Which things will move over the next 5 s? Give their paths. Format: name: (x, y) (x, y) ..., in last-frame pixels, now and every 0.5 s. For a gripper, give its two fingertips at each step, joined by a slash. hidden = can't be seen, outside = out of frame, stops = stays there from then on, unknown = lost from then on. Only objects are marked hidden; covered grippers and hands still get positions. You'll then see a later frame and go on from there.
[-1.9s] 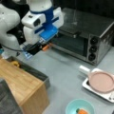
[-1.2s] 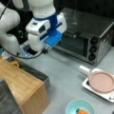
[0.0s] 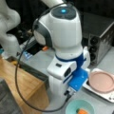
gripper: (68, 92)/(79, 79) (72, 110)/(83, 96) outside/(83, 101) outside/(83, 103) outside/(82, 104) outside/(83, 105) outside/(84, 106) outside/(85, 109) outside/(85, 109) outside/(83, 112) outside

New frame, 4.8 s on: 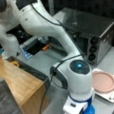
gripper: outside outside (81, 109)/(83, 105) (87, 100)/(89, 96) (96, 87)/(99, 84) (99, 84)/(101, 81) (102, 83)/(104, 80) (103, 82)/(105, 79) (101, 84)/(106, 77) (100, 86)/(107, 76) (100, 86)/(108, 76)

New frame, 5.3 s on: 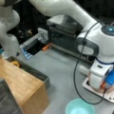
gripper: (100, 86)/(108, 76) (100, 86)/(108, 76) (100, 86)/(108, 76) (100, 86)/(108, 76) (99, 87)/(107, 76) (99, 86)/(107, 76) (99, 85)/(107, 74) (96, 84)/(104, 73) (90, 83)/(97, 72) (79, 78)/(86, 67) (63, 68)/(70, 58)

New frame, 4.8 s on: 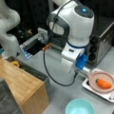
gray drawer: (28, 73) (28, 73) (28, 73) (28, 73) (28, 73) (28, 73) (28, 73) (28, 73) (28, 73) (28, 73) (30, 72)
yellow bell pepper: (15, 65) (15, 65) (15, 65) (15, 65) (15, 65) (15, 65) (15, 65) hidden hidden (15, 65) (18, 64)
gripper: (70, 71)/(77, 61) (56, 66)/(63, 56) (50, 65)/(58, 55) (42, 62)/(51, 53) (41, 63)/(50, 53) (37, 64)/(47, 54) (31, 67)/(42, 57) (30, 70)/(40, 60) (30, 71)/(41, 62) (32, 70)/(42, 61) (37, 66)/(47, 58)

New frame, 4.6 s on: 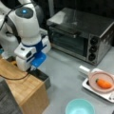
gray drawer: (28, 73) (31, 72) (33, 70) (36, 69) stops
yellow bell pepper: (15, 65) (18, 63) (21, 62) (25, 60) stops
gripper: (33, 70)/(43, 60) (38, 65)/(48, 57) (42, 62)/(52, 54) (43, 63)/(53, 55) (40, 67)/(50, 58) (40, 67)/(50, 58) (45, 63)/(54, 54) (56, 60)/(64, 51) (73, 62)/(80, 52) (81, 66)/(88, 56) (93, 76)/(101, 66)

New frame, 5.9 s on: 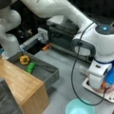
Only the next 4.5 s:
orange toy carrot: (104, 84) (104, 84) (104, 84) hidden hidden hidden (102, 80) hidden (97, 70) (94, 67)
gripper: (101, 86)/(109, 75) (100, 87)/(107, 77) (99, 88)/(106, 77) (100, 86)/(106, 78) (101, 85)/(104, 81) (101, 85)/(104, 81) (101, 82)/(103, 77) (100, 78)/(100, 73) (97, 75)/(95, 70) (95, 72)/(89, 67)

